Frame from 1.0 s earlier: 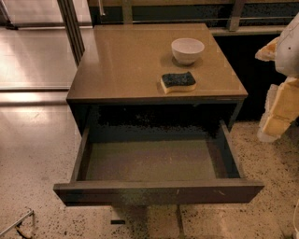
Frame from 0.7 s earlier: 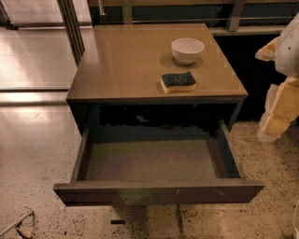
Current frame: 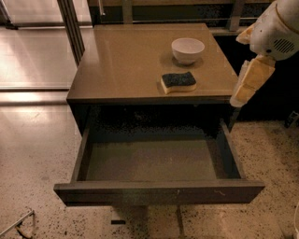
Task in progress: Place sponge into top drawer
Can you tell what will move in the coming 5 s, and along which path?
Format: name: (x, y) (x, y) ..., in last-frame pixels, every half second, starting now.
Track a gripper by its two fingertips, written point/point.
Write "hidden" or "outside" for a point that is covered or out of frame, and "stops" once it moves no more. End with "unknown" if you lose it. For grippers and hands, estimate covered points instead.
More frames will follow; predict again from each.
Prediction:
green and yellow sponge: (178, 83) (178, 83) (178, 83) (178, 83) (178, 83) (178, 83) (178, 83) (179, 83) (179, 85) (184, 92) (189, 105)
robot gripper: (236, 104)/(237, 39) (211, 87)/(217, 35) (191, 86)/(200, 41) (182, 90)/(194, 50) (178, 93)/(188, 56) (175, 93)/(184, 62) (174, 91)/(180, 70) (174, 91)/(178, 74) (174, 93)/(178, 76) (180, 101)/(182, 82) (185, 114)/(185, 93)

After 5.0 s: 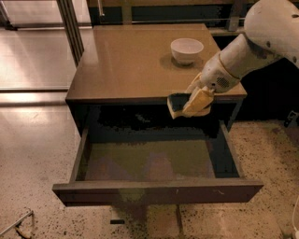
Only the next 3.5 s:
green and yellow sponge: (189, 105) (187, 113) (188, 128) (185, 146) (182, 156) stops
robot gripper: (185, 114)/(185, 93) (184, 122)/(183, 100) (185, 137)/(185, 116) (181, 154)/(182, 134) (178, 164)/(179, 144) (177, 163)/(179, 143) stops

